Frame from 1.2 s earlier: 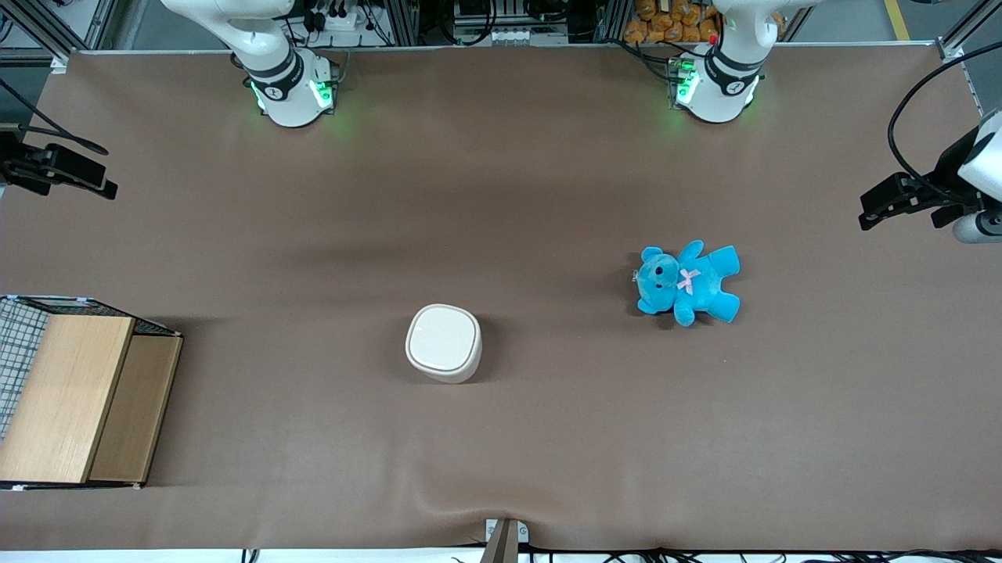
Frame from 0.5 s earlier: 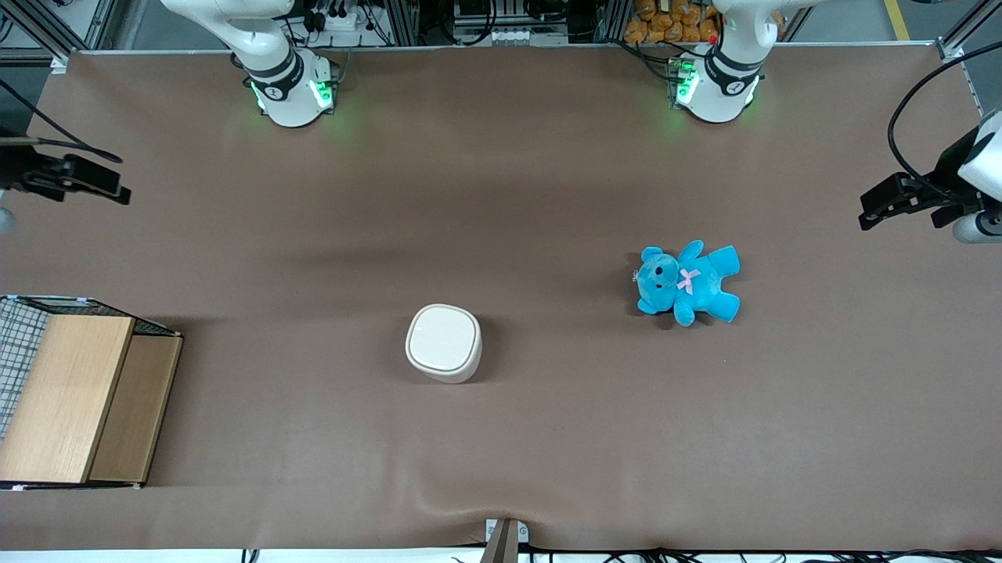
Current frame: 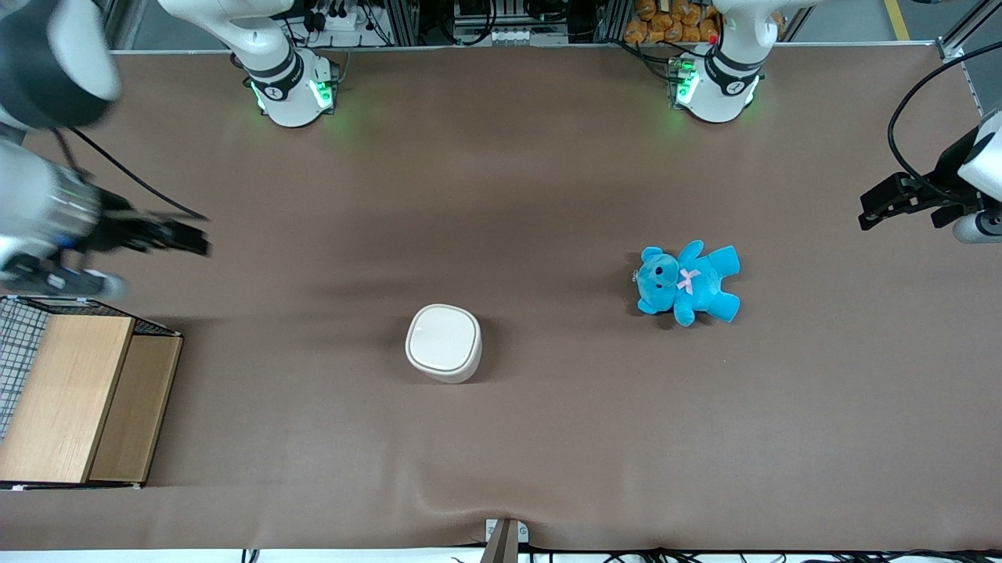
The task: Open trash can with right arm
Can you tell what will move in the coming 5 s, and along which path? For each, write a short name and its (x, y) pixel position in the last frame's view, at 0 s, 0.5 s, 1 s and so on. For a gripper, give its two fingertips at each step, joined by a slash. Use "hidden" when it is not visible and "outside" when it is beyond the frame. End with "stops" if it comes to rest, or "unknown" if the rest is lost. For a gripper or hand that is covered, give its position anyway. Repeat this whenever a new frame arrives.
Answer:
gripper: (150, 245)/(205, 248) (262, 301)/(311, 311) (351, 329)/(381, 338) (400, 331)/(401, 331) (417, 330)/(417, 330) (424, 330)/(425, 330) (427, 331)/(428, 332) (428, 332)/(429, 332) (428, 331)/(428, 331) (436, 315)/(436, 316) (430, 300)/(450, 308)

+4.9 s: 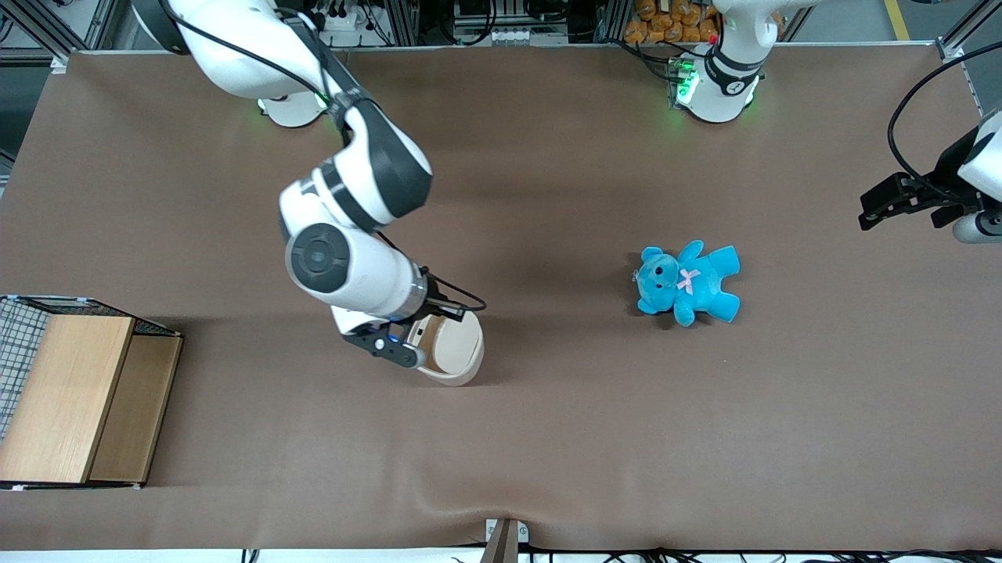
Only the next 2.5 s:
gripper: (442, 305)/(453, 309) (360, 272)/(407, 290) (220, 258)/(272, 276) (141, 216)/(201, 223) (85, 169)/(147, 170) (57, 169)/(120, 168)

